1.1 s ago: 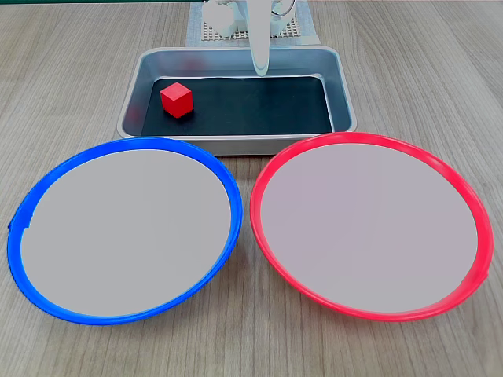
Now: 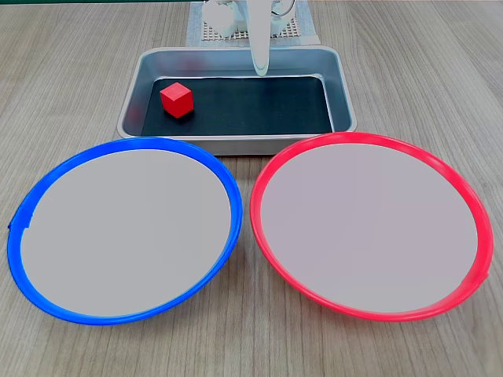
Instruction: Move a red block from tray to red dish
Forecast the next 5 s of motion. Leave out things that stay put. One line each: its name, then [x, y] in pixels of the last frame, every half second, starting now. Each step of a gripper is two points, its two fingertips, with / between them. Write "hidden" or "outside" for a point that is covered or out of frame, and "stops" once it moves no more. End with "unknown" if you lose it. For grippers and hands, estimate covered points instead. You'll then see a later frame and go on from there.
red block: [177, 100] [177, 100] [177, 100] [177, 100] [205, 120] [275, 170] [345, 220] [386, 252] [383, 254] [381, 257] [379, 258]
white robot gripper: [262, 75]/[261, 71] [192, 56]/[195, 56] [144, 63]/[166, 56] [148, 95]/[180, 74] [188, 121]/[208, 98] [259, 150]/[253, 127] [331, 179]/[299, 157] [357, 180]/[316, 161] [316, 140]/[291, 127] [275, 100]/[265, 92] [250, 75]/[250, 71]

